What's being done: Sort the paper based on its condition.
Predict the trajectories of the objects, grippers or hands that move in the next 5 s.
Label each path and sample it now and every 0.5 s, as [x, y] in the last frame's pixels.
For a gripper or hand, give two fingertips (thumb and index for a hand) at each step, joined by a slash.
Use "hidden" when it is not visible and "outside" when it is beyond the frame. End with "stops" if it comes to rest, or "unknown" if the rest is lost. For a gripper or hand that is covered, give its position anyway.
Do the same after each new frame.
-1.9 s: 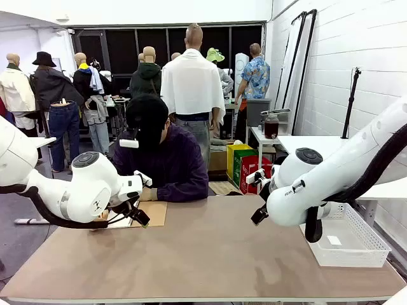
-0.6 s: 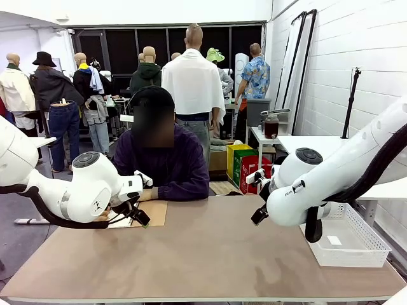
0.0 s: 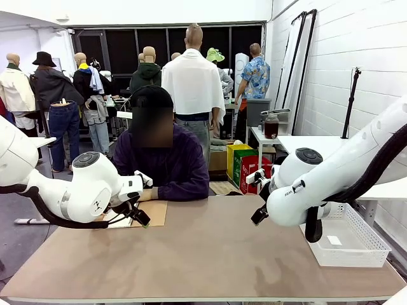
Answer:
orange pencil: hidden [85, 208] [90, 204] [91, 195] [107, 206] [109, 206] [110, 206] [109, 206] stops
hand on the left: [105, 213]/[104, 217] [104, 212]/[104, 216] [102, 209]/[102, 214] [104, 202]/[106, 206] [118, 214]/[118, 219] [119, 215]/[119, 220] [120, 215]/[119, 220] [119, 215]/[119, 220] [118, 214]/[117, 220] stops
hand on the right: [130, 194]/[122, 201] [129, 194]/[122, 202] [128, 194]/[121, 202] [127, 198]/[120, 208] [126, 200]/[121, 212] [126, 200]/[122, 214] stops
robot's left gripper: [147, 226]/[130, 216] [147, 208]/[130, 198] [139, 188]/[121, 179] [130, 179]/[112, 170] stops
robot's right gripper: [272, 212]/[255, 223] [268, 198]/[251, 208] [269, 179]/[253, 191] [269, 167]/[253, 178] stops

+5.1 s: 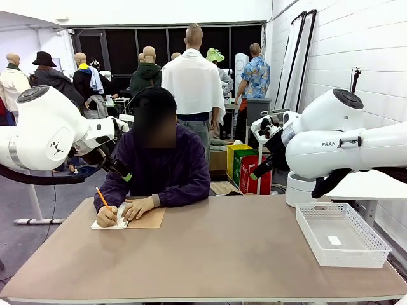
orange pencil: [107, 206] [107, 205] [106, 205] [105, 205] [104, 205] [102, 205] [98, 205] [97, 205] [94, 204] [92, 204] [90, 204]
hand on the left: [116, 214]/[116, 220] [115, 214]/[115, 220] [114, 214]/[114, 220] [113, 214]/[112, 220] [112, 214]/[110, 220] [109, 215]/[108, 219] [106, 215]/[106, 220] [105, 215]/[104, 220] [102, 215]/[100, 220] [99, 215]/[97, 220] [97, 215]/[95, 220]

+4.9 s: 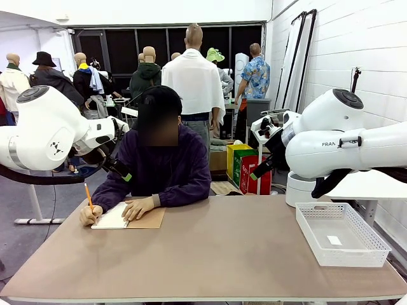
white sheet of notebook paper: [114, 216] [114, 216] [114, 216] [115, 216] [116, 215] [116, 215] [116, 215] [116, 214] [116, 213] [122, 208] [131, 198]
orange pencil: [91, 204] [88, 203] [87, 204] [87, 204] [100, 207] [129, 203] [173, 212] [183, 215] stops
hand on the left: [98, 215]/[95, 220] [95, 215]/[93, 220] [95, 215]/[92, 220] [94, 214]/[90, 220] [99, 212]/[94, 216] [127, 199]/[123, 205] [128, 213]/[123, 222] [125, 219]/[120, 224] [128, 220]/[119, 226] [137, 211]/[129, 219] [150, 196]/[144, 204]
hand on the right: [126, 201]/[122, 216] [126, 201]/[122, 216] [128, 201]/[123, 216] [142, 204]/[140, 216] [153, 203]/[154, 213] [149, 200]/[151, 207] [169, 209]/[175, 210] [164, 201]/[171, 203] [144, 209]/[142, 219] [140, 213]/[137, 224] [140, 213]/[137, 224]

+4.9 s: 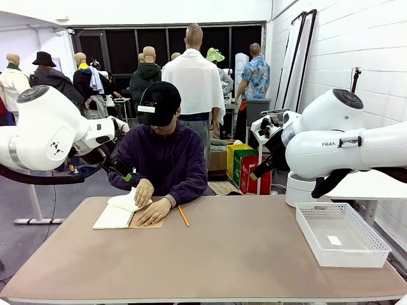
white sheet of notebook paper: [129, 200] [136, 190] [143, 184] [137, 187] [130, 194] [128, 194] [126, 189] [151, 186] [194, 191] [204, 191] [208, 193]
hand on the left: [148, 198]/[141, 207] [158, 186]/[156, 192] [162, 174]/[160, 180] [146, 179]/[144, 185] [110, 187]/[103, 191] [101, 187]/[99, 193] [112, 188]/[121, 197] [119, 194]/[124, 201] [121, 195]/[126, 202] stops
hand on the right: [140, 213]/[137, 224] [140, 213]/[137, 224] [140, 213]/[137, 224] [142, 199]/[137, 208] [143, 194]/[138, 201] [145, 192]/[139, 201] [148, 188]/[142, 198] [167, 190]/[161, 197] [196, 193]/[191, 198] [202, 193]/[198, 198] [204, 194]/[200, 200]
robot's right gripper: [269, 165]/[253, 177] [269, 165]/[253, 177] [269, 165]/[253, 177] [269, 165]/[253, 177] [269, 165]/[253, 177] [269, 165]/[253, 177] [269, 165]/[253, 177] [269, 165]/[253, 177] [269, 165]/[253, 177] [269, 165]/[253, 177] [274, 173]/[255, 179]

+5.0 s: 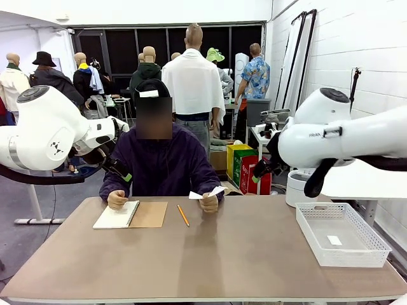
white sheet of notebook paper: [208, 193] [210, 193] [211, 193] [212, 193] [212, 193] [212, 193] [212, 194] [213, 193] [214, 193] [215, 193] [238, 179]
hand on the left: [123, 193]/[127, 200] [124, 195]/[129, 202] [126, 196]/[130, 203] [126, 197]/[130, 203] [127, 197]/[130, 203] stops
hand on the right: [204, 194]/[200, 200] [204, 195]/[200, 201] [205, 195]/[200, 200] [205, 194]/[200, 200] [205, 194]/[200, 200] [205, 194]/[201, 200] [205, 195]/[201, 201] [203, 195]/[200, 202] [200, 195]/[199, 203] [197, 194]/[198, 205] [178, 213]/[184, 215]
robot's right gripper: [274, 173]/[255, 179] [274, 192]/[251, 185] [272, 191]/[250, 184] [260, 195]/[240, 180] [246, 200]/[231, 180] [234, 201]/[222, 180] [229, 200]/[219, 184] [223, 198]/[218, 191] [219, 194]/[219, 194] [220, 189]/[220, 189] [245, 172]/[245, 172]

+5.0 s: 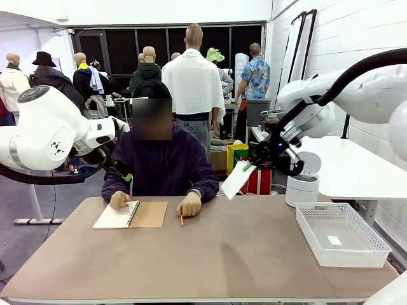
white sheet of notebook paper: [238, 179] [265, 183] [282, 186] [287, 188] [308, 200] [313, 204] [318, 208] [323, 213] [329, 221] [328, 226] [331, 234]
orange pencil: [181, 214] [134, 205] [107, 202] [109, 207] [110, 207] [108, 207] [107, 207] [106, 207] [106, 206] [105, 206] [101, 206]
hand on the left: [130, 198]/[128, 206] [119, 205]/[119, 211] [116, 210]/[116, 216] [122, 214]/[122, 220] [122, 214]/[122, 220] [121, 214]/[120, 220] [119, 214]/[118, 220] [118, 214]/[116, 220] [117, 214]/[116, 220] [116, 214]/[114, 220] [113, 214]/[111, 220]
hand on the right: [178, 213]/[184, 215] [148, 210]/[146, 217] [130, 207]/[124, 219] stops
robot's right gripper: [245, 172]/[245, 172] [280, 176]/[279, 176] [284, 178]/[284, 178] [292, 179]/[291, 179] [314, 193]/[314, 193] [325, 205]/[325, 205] [325, 208]/[325, 208] [333, 207]/[333, 206] [335, 217]/[335, 216] [334, 223]/[334, 223] [345, 231]/[343, 230]

